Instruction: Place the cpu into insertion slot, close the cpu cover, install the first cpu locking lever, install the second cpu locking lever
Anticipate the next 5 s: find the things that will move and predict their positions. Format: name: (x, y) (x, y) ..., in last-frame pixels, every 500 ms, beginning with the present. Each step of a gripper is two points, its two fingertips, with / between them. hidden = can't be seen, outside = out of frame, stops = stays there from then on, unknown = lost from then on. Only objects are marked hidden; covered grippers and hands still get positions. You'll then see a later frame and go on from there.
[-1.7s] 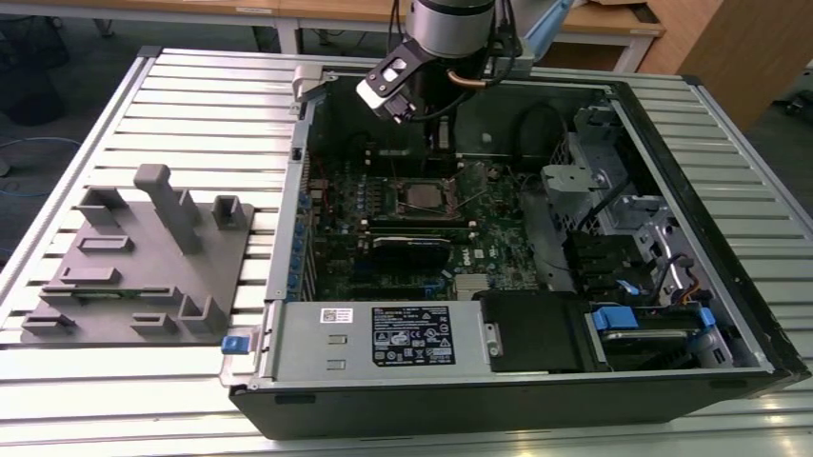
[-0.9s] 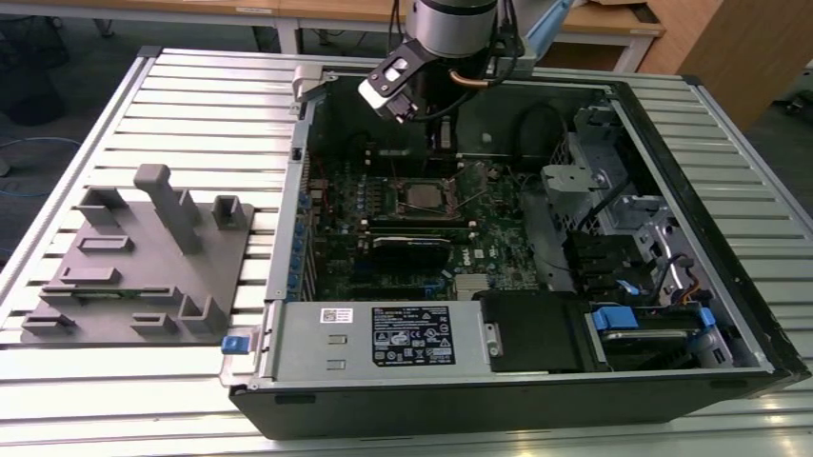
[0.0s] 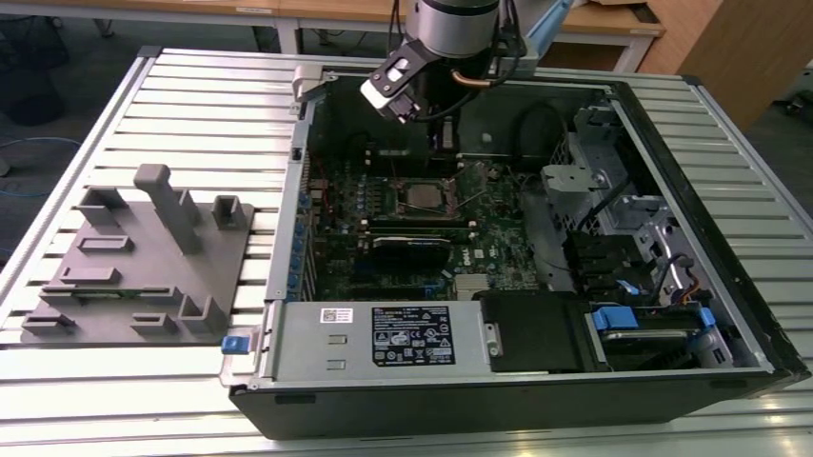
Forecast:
gripper: (436, 177)/(436, 177) (437, 177)/(436, 177) (439, 176)/(439, 176) (439, 176)/(439, 176) (440, 176)/(440, 176) (444, 176)/(444, 176) (447, 176)/(447, 176) (447, 176)/(447, 175) (447, 175)/(447, 175) (447, 175)/(447, 175) (453, 175)/(453, 175)

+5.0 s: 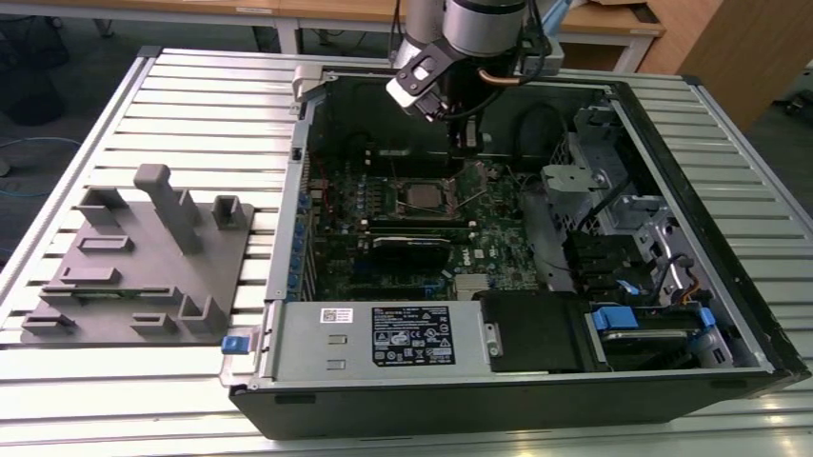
gripper: (453, 175)/(453, 175) (462, 175)/(462, 175) (471, 175)/(471, 175) (480, 175)/(480, 175) (487, 175)/(487, 175) (493, 175)/(493, 175) (498, 175)/(498, 175) stops

